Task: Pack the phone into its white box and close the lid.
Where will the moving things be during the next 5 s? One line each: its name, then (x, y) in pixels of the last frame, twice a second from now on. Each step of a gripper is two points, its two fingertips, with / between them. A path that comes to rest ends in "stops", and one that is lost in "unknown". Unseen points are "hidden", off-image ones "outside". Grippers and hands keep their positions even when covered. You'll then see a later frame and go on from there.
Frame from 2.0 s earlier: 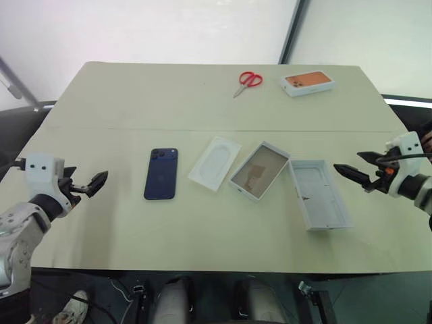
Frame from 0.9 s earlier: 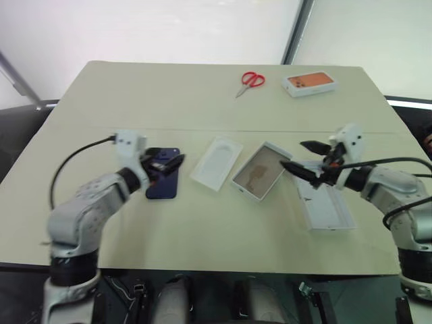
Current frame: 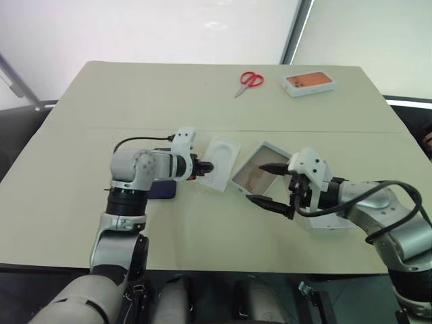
white insert tray: (218, 164) (221, 143) (269, 166) (267, 169) (264, 172) (263, 172) (260, 171) (259, 179) (257, 187) stops
white box base: (261, 171) (261, 171) (265, 173) (265, 173) (264, 173) (263, 173) (260, 173) (259, 180) (257, 188) stops
left gripper: (213, 166)/(212, 169) (209, 143)/(207, 147) (254, 161)/(251, 165) (262, 160)/(260, 163) (265, 160)/(263, 161) (205, 177)/(190, 156) (196, 198)/(183, 176) (171, 183)/(151, 171) (145, 168)/(121, 167) (156, 168)/(138, 171) (172, 171)/(162, 174)
right gripper: (246, 196)/(259, 167) (245, 196)/(258, 167) (286, 184)/(303, 160) (282, 184)/(300, 159) (279, 182)/(295, 158) (273, 173)/(269, 164) (256, 174)/(255, 171) (245, 171)/(244, 168) (237, 164)/(237, 162) (195, 180)/(195, 178) (178, 189)/(178, 186)

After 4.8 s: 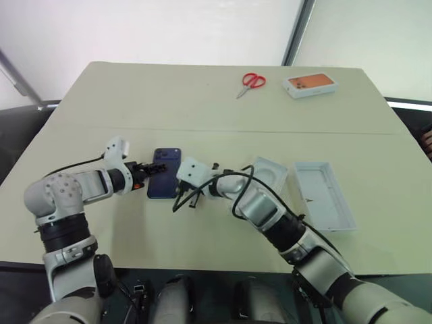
dark blue phone: (164, 173) (169, 169) (205, 168) (241, 166) (261, 174) (264, 182) (264, 186) (264, 189) (263, 190) (263, 190) (267, 192)
white box base: (257, 190) (257, 190) (259, 190) (262, 191) (263, 191) (263, 191) (263, 191) (263, 191) (263, 191) (263, 191) (267, 193)
left gripper: (167, 167)/(154, 170) (180, 176)/(174, 180) (211, 173)/(206, 177) (243, 171)/(238, 174) (260, 177)/(256, 179) (261, 183)/(257, 185) (262, 185)/(258, 188) (256, 178)/(253, 181) (229, 174)/(228, 176) (230, 183)/(229, 185) (246, 196)/(245, 198)
right gripper: (177, 188)/(177, 186) (180, 189)/(180, 186) (222, 185)/(222, 182) (264, 181)/(265, 178) (296, 187)/(296, 185) (305, 192)/(305, 190) (303, 193)/(303, 191) (301, 191)/(302, 189) (296, 191)/(297, 189) (286, 196)/(286, 194) (285, 197)/(286, 195)

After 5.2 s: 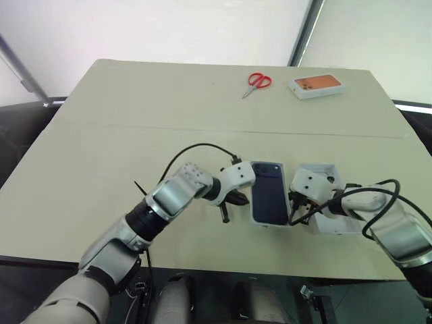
white box lid with blue phone picture: (327, 198) (327, 198) (326, 196) (325, 194) (289, 157) (223, 172) (227, 183) (261, 190) (260, 190) (260, 190) (269, 191)
left gripper: (249, 200)/(248, 202) (252, 205)/(251, 207) (241, 196)/(240, 198) (237, 193)/(237, 195) (216, 172)/(216, 174) (200, 170)/(200, 172) (217, 196)/(217, 198) (260, 192)/(260, 194) (253, 194)/(253, 196) (237, 194)/(237, 196) (246, 198)/(246, 200)
right gripper: (288, 196)/(288, 194) (290, 198)/(291, 196) (299, 201)/(301, 194) (306, 204)/(306, 199) (279, 164)/(277, 161) (217, 172)/(217, 170) (225, 176)/(224, 173) (270, 151)/(269, 149) (282, 165)/(282, 163) (293, 180)/(294, 178) (289, 190)/(290, 188)

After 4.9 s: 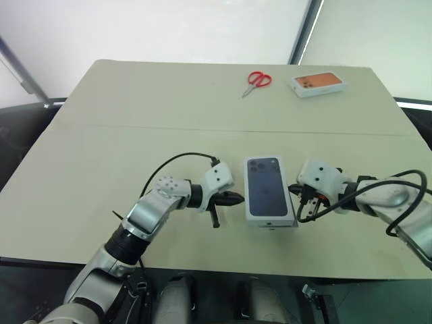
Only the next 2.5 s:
white box lid with blue phone picture: (268, 190) (274, 193) (275, 196) (277, 197) (274, 198) (271, 198)
left gripper: (244, 198)/(244, 200) (252, 201)/(252, 203) (254, 202)/(254, 205) (246, 183)/(246, 185) (251, 177)/(251, 179) (249, 173)/(249, 176)
right gripper: (288, 188)/(288, 186) (294, 195)/(295, 193) (295, 202)/(296, 200) (302, 193)/(302, 191) (280, 210)/(281, 208) (271, 213)/(272, 211)

